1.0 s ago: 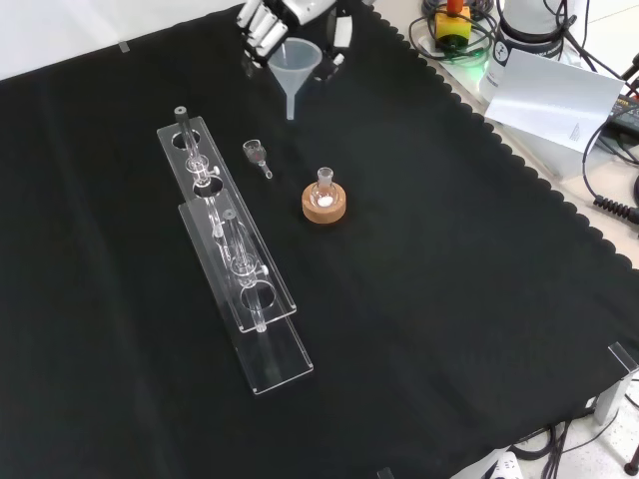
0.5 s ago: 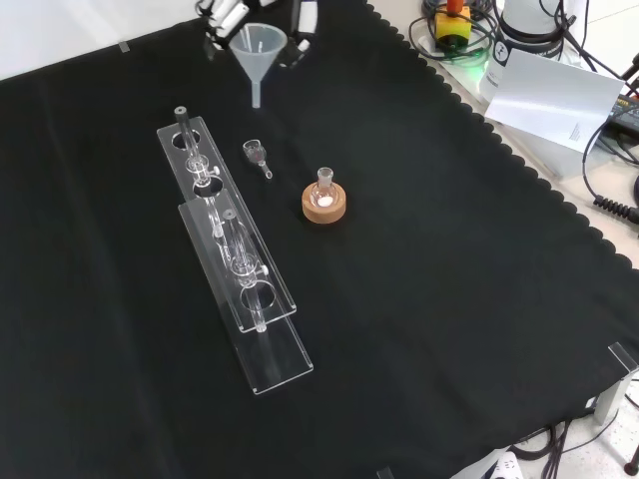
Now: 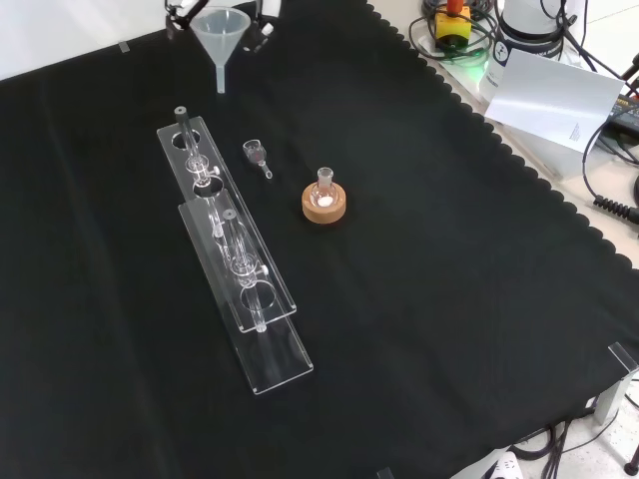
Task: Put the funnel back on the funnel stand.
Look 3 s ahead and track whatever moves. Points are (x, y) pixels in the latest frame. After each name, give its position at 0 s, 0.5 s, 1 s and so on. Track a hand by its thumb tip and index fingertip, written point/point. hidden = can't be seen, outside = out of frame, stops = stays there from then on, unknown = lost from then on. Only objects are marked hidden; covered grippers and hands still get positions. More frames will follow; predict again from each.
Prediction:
translucent plastic funnel: (221, 37) (186, 55) (180, 70) (176, 85) (172, 94) (176, 114) (180, 126)
white five-fingered robot hand: (249, 48)/(182, 31) (215, 66)/(143, 54) (209, 80)/(139, 70) (205, 94)/(136, 86) (201, 104)/(132, 98) (200, 109)/(125, 110) (213, 110)/(127, 116)

